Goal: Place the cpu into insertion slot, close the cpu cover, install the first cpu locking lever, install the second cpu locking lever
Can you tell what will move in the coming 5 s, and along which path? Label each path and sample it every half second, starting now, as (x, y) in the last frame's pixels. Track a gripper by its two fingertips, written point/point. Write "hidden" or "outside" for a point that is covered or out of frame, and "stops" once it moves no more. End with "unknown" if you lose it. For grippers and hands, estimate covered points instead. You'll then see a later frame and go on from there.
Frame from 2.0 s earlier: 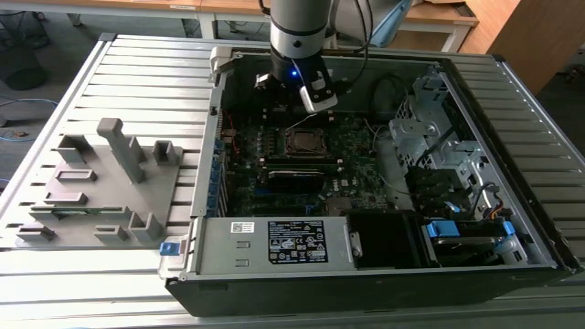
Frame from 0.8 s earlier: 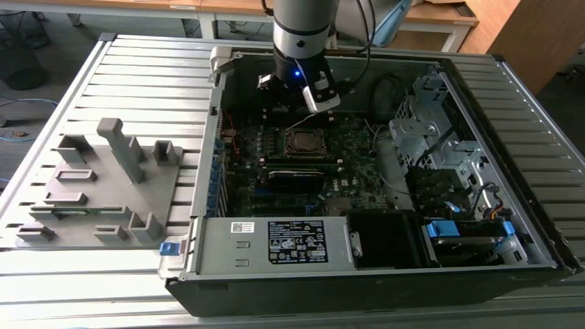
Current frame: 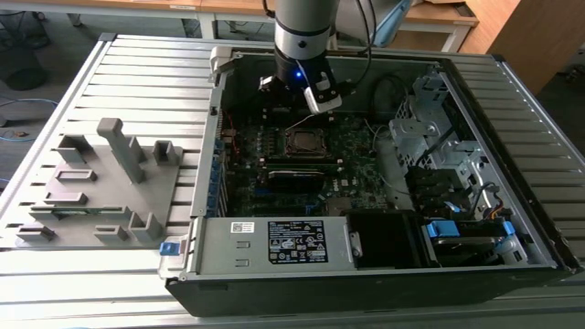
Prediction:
gripper: (295, 119)/(295, 119) (299, 119)/(299, 119) (300, 118)/(300, 118) (301, 118)/(300, 118) (305, 118)/(304, 118) (307, 118)/(307, 118) stops

